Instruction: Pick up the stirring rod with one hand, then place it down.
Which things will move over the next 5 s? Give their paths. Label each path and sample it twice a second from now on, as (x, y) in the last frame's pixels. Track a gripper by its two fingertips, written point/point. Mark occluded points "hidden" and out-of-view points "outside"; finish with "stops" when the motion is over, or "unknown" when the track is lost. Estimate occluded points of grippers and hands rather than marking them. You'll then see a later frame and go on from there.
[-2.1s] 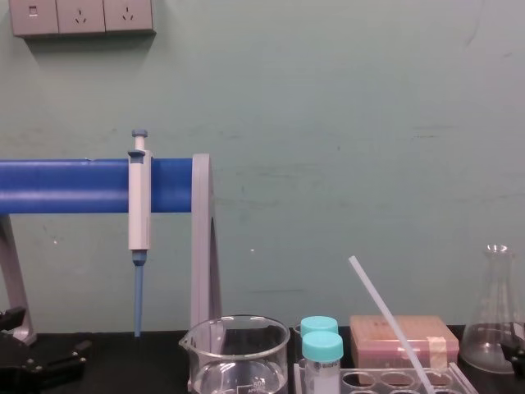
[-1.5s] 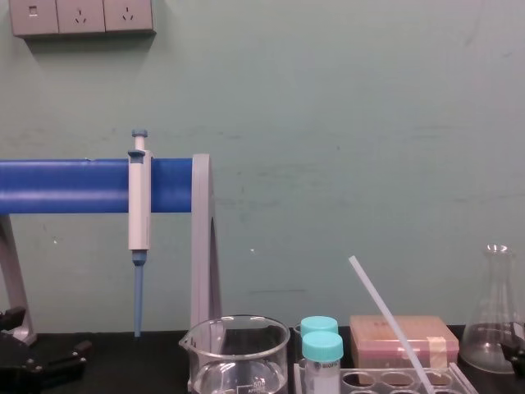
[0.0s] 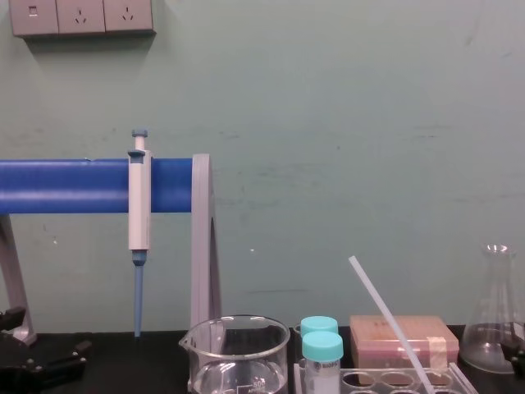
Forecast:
right black gripper: (504, 348)/(523, 305) (470, 320)/(521, 275) (422, 295)/(471, 251) (387, 293)/(428, 252) (368, 301)/(404, 266) (356, 311)/(388, 283) (359, 315)/(391, 287) (360, 315)/(391, 288) (364, 310)/(385, 292) (376, 304)/(386, 298) (376, 302)/(385, 296)

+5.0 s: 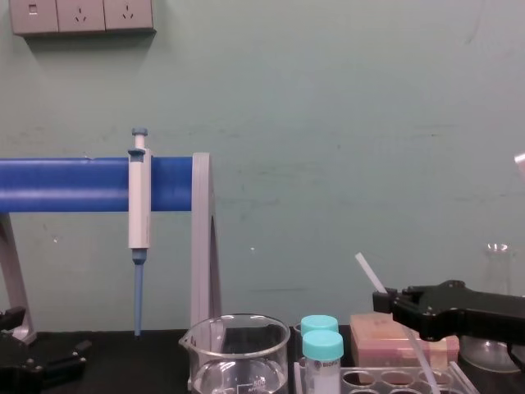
translucent white stirring rod: (411, 342) (421, 290) (444, 244) (485, 251) (502, 270) (509, 278) stops
right black gripper: (376, 302)/(385, 296) (389, 246)/(399, 242) (415, 198)/(426, 193) (457, 201)/(470, 195) (474, 221)/(487, 215) (480, 229)/(494, 223) stops

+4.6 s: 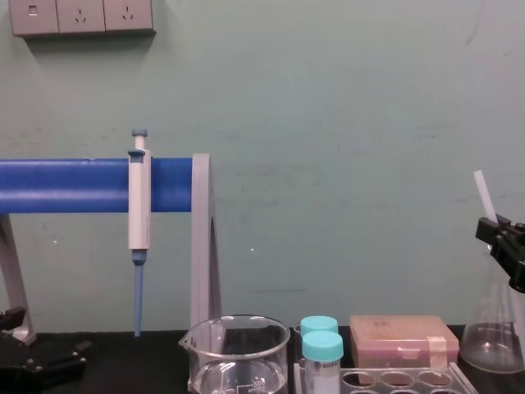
translucent white stirring rod: (509, 277) (509, 277) (509, 277) (494, 270) (461, 259) (432, 261) (412, 279) (403, 307) (405, 326) (408, 330) (406, 334)
right black gripper: (480, 228)/(494, 222) (480, 228)/(494, 222) (480, 228)/(494, 222) (464, 221)/(478, 215) (430, 212)/(443, 206) (401, 216)/(413, 209) (381, 234)/(393, 228) (372, 263)/(383, 257) (373, 281)/(383, 276) (374, 286)/(385, 280) (370, 287)/(384, 277)

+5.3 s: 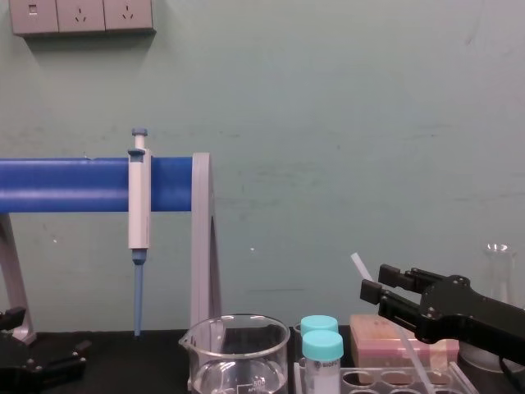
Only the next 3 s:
right black gripper: (363, 290)/(382, 273) (357, 296)/(390, 268) (387, 295)/(427, 272) (418, 294)/(465, 276) (449, 292)/(503, 279) stops

